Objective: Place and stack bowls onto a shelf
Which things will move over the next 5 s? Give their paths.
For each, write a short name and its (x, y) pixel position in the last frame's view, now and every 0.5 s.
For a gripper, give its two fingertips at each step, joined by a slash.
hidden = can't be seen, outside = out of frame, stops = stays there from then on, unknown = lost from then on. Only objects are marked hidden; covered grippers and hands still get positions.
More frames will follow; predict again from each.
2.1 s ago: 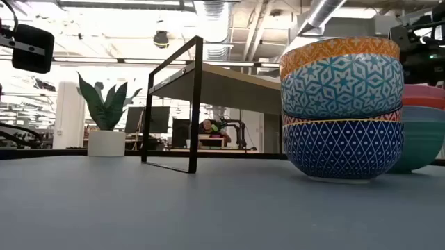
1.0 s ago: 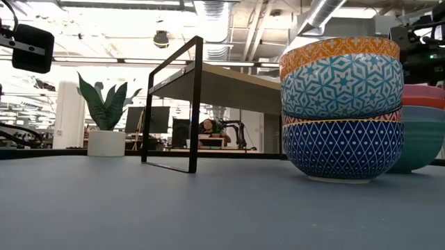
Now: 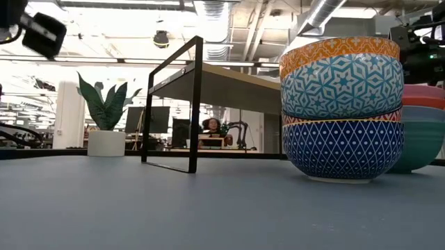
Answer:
orange patterned bowl: (340, 71) (340, 71) (340, 71) (340, 71) (340, 71) (340, 71) (340, 69) (343, 63) (329, 54) (284, 32) (234, 47)
robot's left gripper: outside (97, 17)/(97, 17) (99, 30)/(99, 30) (98, 46)/(98, 46) (101, 33)/(101, 30) (103, 31)/(100, 15) (103, 46)/(102, 29) (103, 53)/(103, 36) stops
robot's right gripper: (341, 79)/(341, 81) (341, 76)/(341, 77) (341, 71)/(341, 73) (355, 4)/(354, 6) outside/(326, 1) (322, 19)/(321, 40) (334, 70)/(331, 85) (333, 86)/(333, 91) (333, 84)/(333, 85) (290, 36)/(290, 37) (236, 53)/(237, 53)

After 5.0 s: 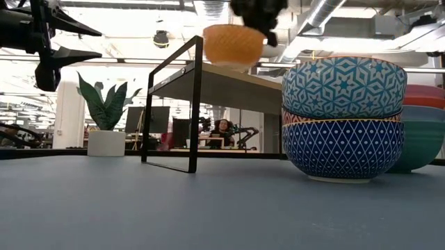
orange patterned bowl: (234, 47) (218, 49) (215, 56) (215, 57) (216, 57) (214, 53) (215, 55) stops
robot's right gripper: (236, 53)/(237, 53) (220, 63)/(221, 64) (219, 71)/(220, 72) (219, 69)/(220, 71) (214, 49)/(215, 52) (215, 50)/(216, 53) (215, 57)/(216, 60) (212, 62)/(215, 70) (229, 43)/(233, 53) (296, 13)/(287, 29) (307, 80)/(289, 88)

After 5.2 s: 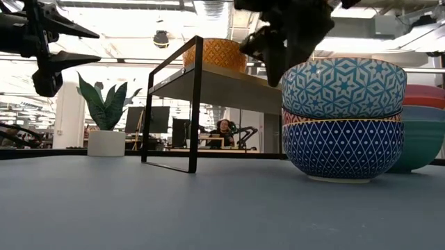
light blue star-patterned bowl: (344, 91) (342, 90) (340, 95) (314, 66) (309, 16) (257, 6) (233, 16) (224, 29) (219, 38) (219, 44) (218, 51)
red and white patterned bowl: (342, 135) (343, 134) (349, 127) (353, 124) stops
robot's right gripper: (294, 76)/(277, 85) (304, 100)/(285, 105) (290, 102)/(289, 103) (280, 71)/(279, 71) (300, 29)/(299, 30) (250, 14)/(250, 15) (225, 37)/(225, 38) (221, 50)/(221, 51) (224, 51)/(224, 52) (223, 49)/(224, 53) (210, 41)/(212, 45)

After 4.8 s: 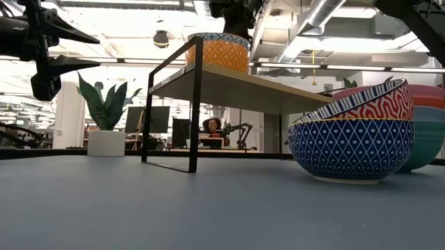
robot's left gripper: (101, 63)/(101, 44) (101, 64)/(101, 46) (101, 68)/(102, 51) (101, 70)/(102, 52) (100, 74)/(102, 58) (100, 76)/(102, 60) (99, 78)/(101, 62) stops
robot's right gripper: (219, 47)/(220, 50) (206, 37)/(207, 41) (202, 36)/(203, 38) (188, 33)/(189, 34) (201, 43)/(201, 43) (205, 46)/(205, 46) (211, 50)/(211, 50) (214, 45)/(214, 45) (226, 2)/(226, 2) (201, 31)/(200, 31) (206, 38)/(206, 38)

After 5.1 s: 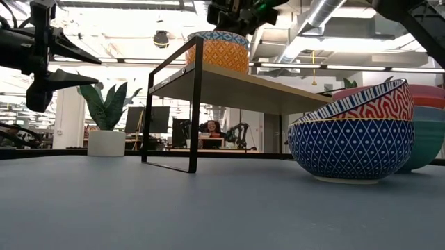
robot's right gripper: (206, 39)/(206, 39) (211, 42)/(211, 42) (209, 53)/(209, 53) (204, 17)/(204, 17) (200, 16)/(200, 17) (205, 21)/(205, 21) (205, 22)/(205, 23) (207, 23)/(207, 24) outside outside (228, 23)/(228, 23)

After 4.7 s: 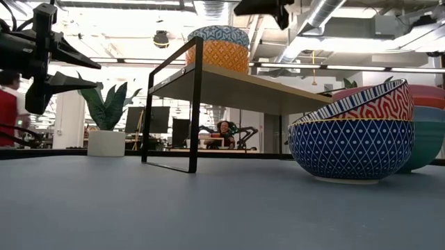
red and white patterned bowl: (353, 124) (353, 124) (353, 124) (353, 124) (354, 123) (358, 122) (352, 111) (307, 60) (261, 10) (235, 8) (222, 13)
robot's right gripper: (235, 11)/(235, 11) (229, 26)/(229, 26) (235, 30)/(235, 30) (293, 18)/(294, 23) (328, 76)/(332, 86) (342, 106)/(343, 110) (356, 117)/(356, 118) (320, 41)/(321, 43) outside (231, 23)/(232, 25) (232, 41)/(233, 42)

